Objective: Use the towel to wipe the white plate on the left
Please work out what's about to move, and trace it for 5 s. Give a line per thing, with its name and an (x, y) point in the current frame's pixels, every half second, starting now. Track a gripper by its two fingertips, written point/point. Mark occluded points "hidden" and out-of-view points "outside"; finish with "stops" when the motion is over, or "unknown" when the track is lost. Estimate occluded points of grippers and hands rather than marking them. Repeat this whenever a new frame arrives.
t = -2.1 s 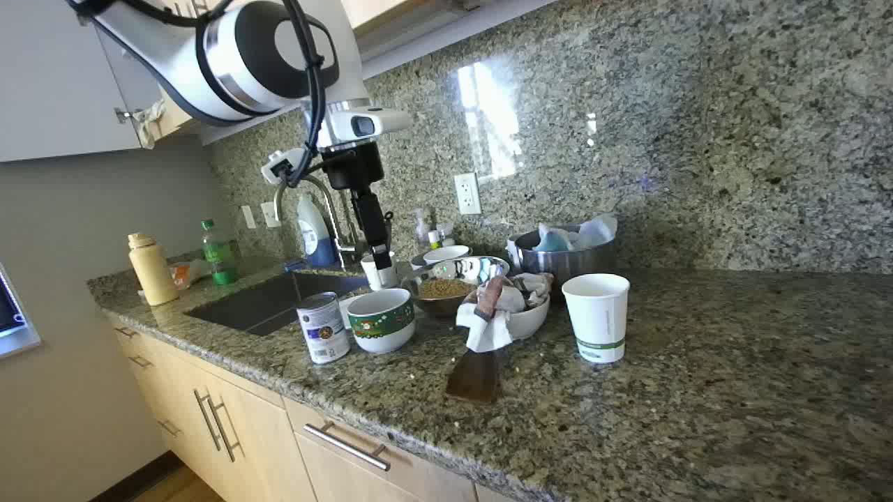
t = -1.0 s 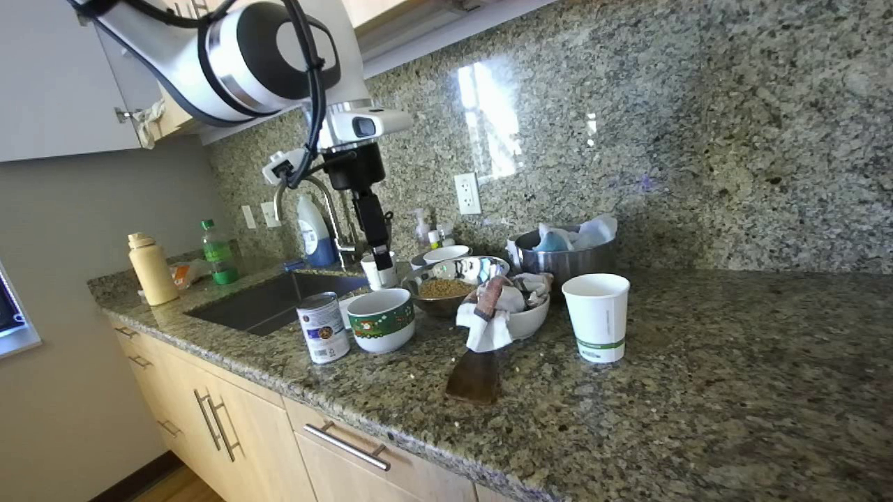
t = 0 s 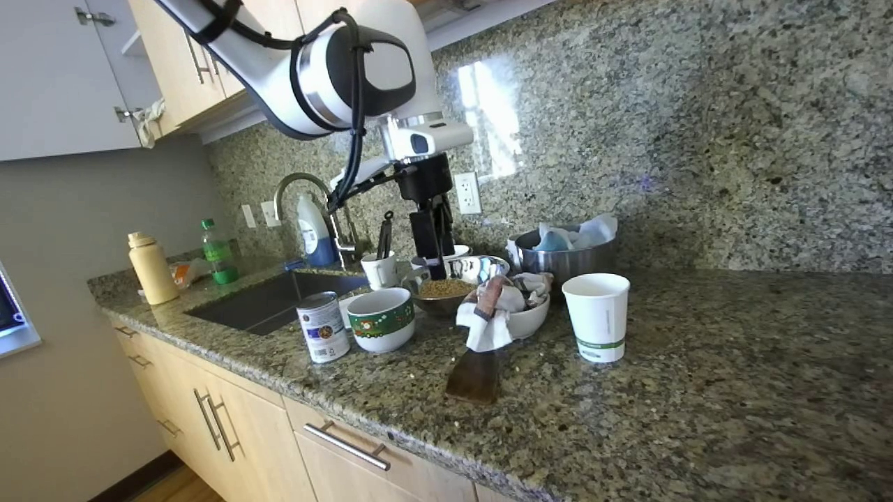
white and brown patterned towel: (500, 305) (500, 305) (500, 305) (500, 306) (500, 305) (497, 298) (476, 282) (448, 266) (402, 252) (363, 246) (347, 249)
gripper: (440, 277)/(447, 254) (473, 287)/(483, 262) (489, 297)/(500, 270) (494, 304)/(506, 277) (501, 303)/(507, 289) (501, 298)/(503, 294) (483, 272)/(484, 269) (431, 222)/(430, 220) (383, 206)/(381, 205) (345, 205)/(343, 203) (336, 210)/(334, 209)

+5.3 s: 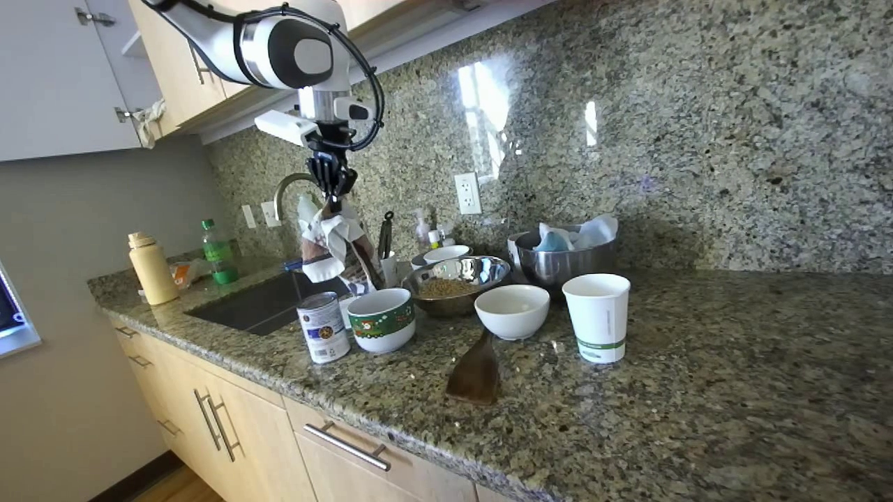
white and brown patterned towel: (336, 251) (331, 261) (326, 277) (324, 291) (326, 300) (326, 303) (334, 304) (336, 303) (329, 304) (323, 305) (332, 305)
gripper: (337, 210)/(334, 209) (335, 224)/(332, 223) (323, 248)/(319, 248) (327, 270)/(323, 269) (338, 282)/(335, 281) (340, 293)/(337, 293) (345, 302)/(342, 302) (354, 291)/(352, 290) (324, 292)/(321, 291) (322, 294)/(318, 293) (336, 294)/(333, 294)

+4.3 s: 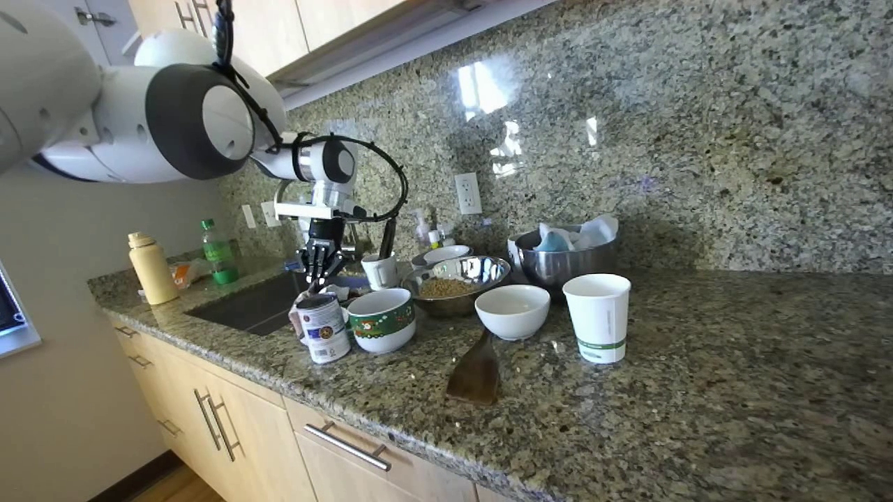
white and brown patterned towel: (320, 305) (328, 305) (336, 305) (331, 305) (330, 307) (338, 306) (345, 302) (343, 298) (347, 287) (353, 276) (363, 263)
gripper: (317, 294)/(314, 293) (332, 293)/(329, 293) (343, 292)/(340, 292) (331, 296)/(328, 296) (328, 301)/(325, 301) (343, 295)/(341, 296) (350, 287)/(348, 287) (343, 286)/(340, 285) (347, 271)/(344, 271) (356, 244)/(353, 244) (371, 229)/(369, 229)

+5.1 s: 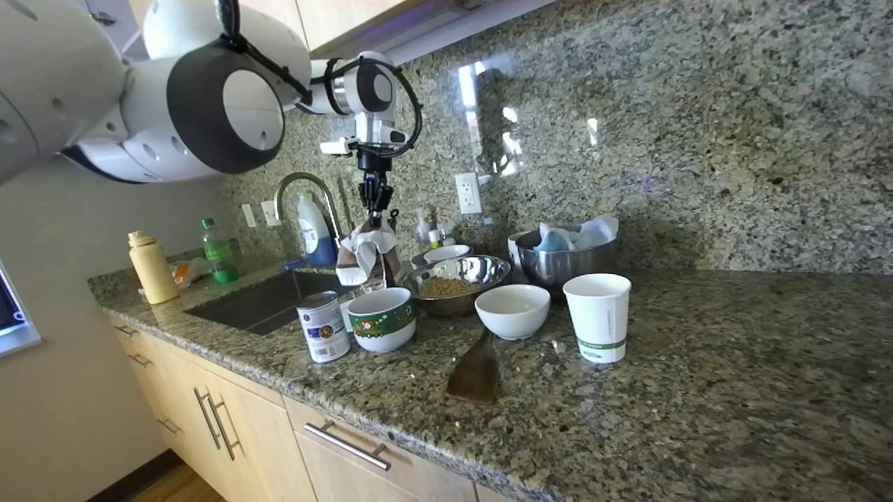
white and brown patterned towel: (367, 259) (370, 254) (371, 251) (393, 255) (433, 247) (485, 250) (502, 252) (496, 250) (491, 258) (503, 283) (509, 293)
gripper: (375, 228)/(373, 227) (383, 219)/(382, 218) (380, 219)/(378, 219) (401, 223)/(400, 222) (447, 218)/(446, 218) (503, 218)/(503, 217) (530, 219)/(530, 219) (516, 212)/(517, 211) (506, 220)/(506, 221) (500, 230)/(503, 232) (487, 216)/(493, 219)

